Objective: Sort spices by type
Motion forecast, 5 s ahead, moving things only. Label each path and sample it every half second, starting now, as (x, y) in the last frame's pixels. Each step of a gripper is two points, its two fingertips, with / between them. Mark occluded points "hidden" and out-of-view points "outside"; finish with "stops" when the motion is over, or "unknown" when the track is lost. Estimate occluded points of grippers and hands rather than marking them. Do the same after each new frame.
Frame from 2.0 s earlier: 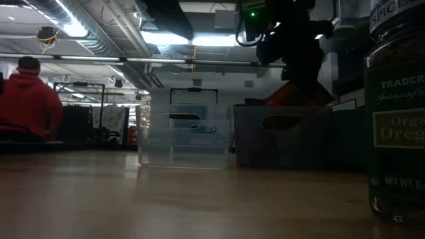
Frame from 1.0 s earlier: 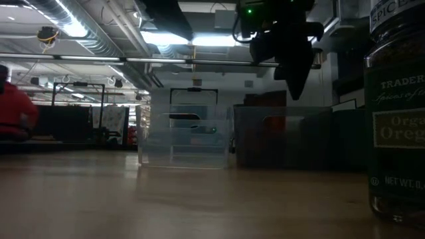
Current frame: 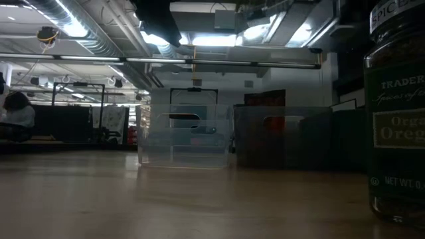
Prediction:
robot's left gripper: (179, 45)/(180, 41) (179, 45)/(180, 41) (176, 48)/(175, 44) (175, 49)/(174, 46) (175, 49)/(174, 46) (174, 50)/(174, 46) (146, 60)/(145, 55) (118, 65)/(118, 58) (112, 59)/(112, 52) (106, 54)/(104, 46) (106, 53)/(104, 45)
robot's right gripper: (380, 35)/(378, 39) outside outside outside outside outside outside outside (358, 76)/(342, 78) (368, 120)/(353, 118) (365, 134)/(350, 132)

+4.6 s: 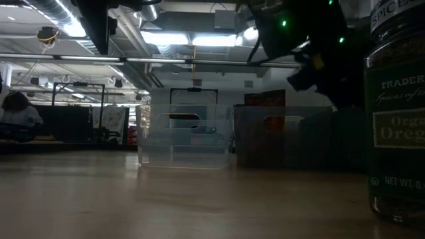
robot's left gripper: (105, 54)/(103, 45) (106, 53)/(104, 45) (106, 53)/(104, 45) (77, 50)/(80, 41) outside outside outside outside outside outside outside
robot's right gripper: (366, 128)/(351, 125) (364, 135)/(349, 133) (360, 138)/(342, 135) (376, 118)/(354, 116) (356, 90)/(338, 92) (353, 86)/(335, 89) stops

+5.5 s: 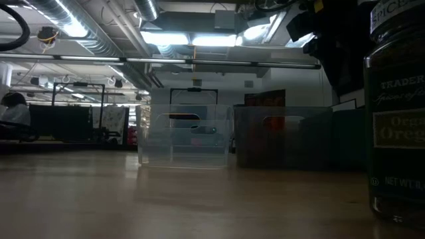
glass spice jar with dark label: hidden hidden (2, 146) (7, 143) (54, 97) (110, 49) (157, 42) (190, 36) (196, 33) (200, 31) (202, 39)
robot's left gripper: outside outside outside outside outside/(4, 139) (120, 56)/(128, 39) (179, 51)/(188, 39) (193, 45)/(202, 33) (199, 38)/(207, 26) (201, 37)/(210, 25) (201, 48)/(212, 36)
robot's right gripper: (353, 87)/(335, 90) (353, 86)/(335, 90) (354, 86)/(335, 90) (357, 86)/(335, 90) (331, 55)/(311, 64) (271, 7)/(251, 28) (237, 2)/(220, 24) (223, 9)/(208, 29) (222, 5)/(208, 27) outside/(209, 18) (217, 10)/(207, 25)

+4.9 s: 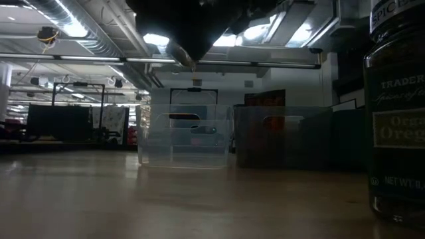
glass spice jar with dark label: (202, 35) (203, 53) (203, 82) (207, 121) (211, 127) (213, 130) stops
robot's left gripper: (201, 43)/(210, 32) (193, 71)/(204, 62) (167, 93)/(173, 93) (156, 97)/(162, 99) (158, 96)/(164, 98) (158, 96)/(164, 98) (156, 77)/(159, 78) (157, 51)/(156, 49) (164, 46)/(165, 42) stops
robot's right gripper: (218, 6)/(207, 23) (215, 36)/(209, 44) (214, 67)/(210, 73) (212, 105)/(209, 105) (210, 109)/(207, 109) (209, 102)/(206, 103) (231, 64)/(227, 72) outside/(279, 16) outside/(347, 3) outside/(349, 30) outside/(358, 52)

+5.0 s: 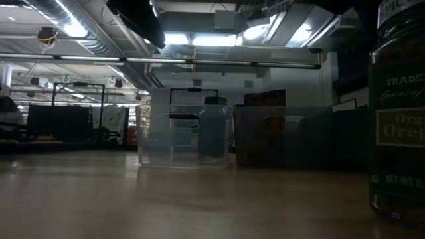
oregano jar with green label: (405, 110) (399, 111) (399, 112) (403, 112) (404, 112) (400, 112) (399, 112) (369, 98) (314, 99) (278, 74) (247, 74)
robot's left gripper: (164, 46)/(164, 42) (164, 46)/(164, 42) (164, 46)/(164, 42) (164, 46)/(164, 42) (164, 46)/(164, 42) (164, 46)/(164, 42) (164, 46)/(164, 42) (164, 42)/(163, 39) (137, 12)/(135, 3) (120, 43)/(113, 34) (124, 58)/(117, 52)
robot's right gripper: outside/(358, 52) outside/(343, 40) outside/(349, 47) outside/(367, 45) outside/(370, 58) outside/(361, 64) outside/(359, 63) (383, 17)/(322, 54) (326, 32)/(282, 61) (294, 31)/(261, 57) outside/(218, 6)

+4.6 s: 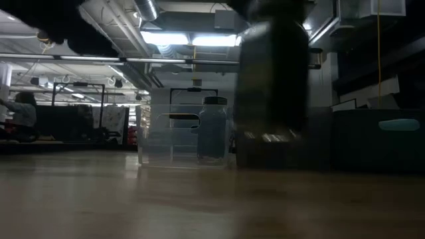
oregano jar with green label: (272, 68) (241, 76) (209, 84) (190, 103) (189, 124) (187, 130) stops
robot's left gripper: (119, 52)/(112, 43) (124, 58)/(116, 53) (121, 68)/(113, 66) (122, 78)/(118, 75) (123, 80)/(119, 77) (122, 82)/(118, 80) (121, 85)/(117, 83) (115, 104)/(111, 102) (109, 115)/(106, 116) (113, 107)/(113, 105) (116, 89)/(115, 81)
robot's right gripper: (284, 13)/(253, 42) outside/(214, 11) (209, 40)/(202, 46) (196, 67)/(190, 72) (194, 103)/(187, 105) (192, 106)/(185, 107) (198, 107)/(192, 103) (208, 55)/(202, 56) (268, 6)/(258, 20) (317, 23)/(302, 39) (353, 46)/(337, 61)

